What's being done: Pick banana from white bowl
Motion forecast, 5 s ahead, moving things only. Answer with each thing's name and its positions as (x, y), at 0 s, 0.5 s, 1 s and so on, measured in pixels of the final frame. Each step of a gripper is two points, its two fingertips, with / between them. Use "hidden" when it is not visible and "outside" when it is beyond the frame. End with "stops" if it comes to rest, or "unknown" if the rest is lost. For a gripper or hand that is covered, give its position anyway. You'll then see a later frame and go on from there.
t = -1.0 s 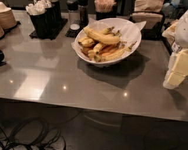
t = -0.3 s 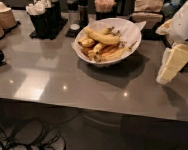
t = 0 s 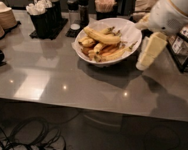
robot gripper: (140, 68)/(136, 26) (120, 51)/(116, 14) (115, 49)/(114, 18) (111, 50)/(113, 24) (108, 48)/(111, 25) (107, 48)/(108, 25) (106, 47)/(105, 25) (103, 47)/(101, 25) (97, 48)/(96, 27) (95, 49)/(96, 29) (92, 47)/(95, 31)

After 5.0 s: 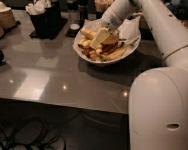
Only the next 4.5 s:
yellow banana: (100, 37) (99, 37) (99, 37) (104, 36) (110, 35) (116, 35) (125, 38) (141, 48) (148, 54) (143, 57)
robot gripper: (92, 47)/(95, 31) (92, 43)/(95, 32) (92, 42)/(95, 32) (98, 41)/(101, 31) (104, 40)/(107, 30) (111, 41)/(113, 31) (118, 45)/(121, 34) (130, 53)/(135, 42) (136, 60)/(140, 50) (134, 60)/(136, 52)

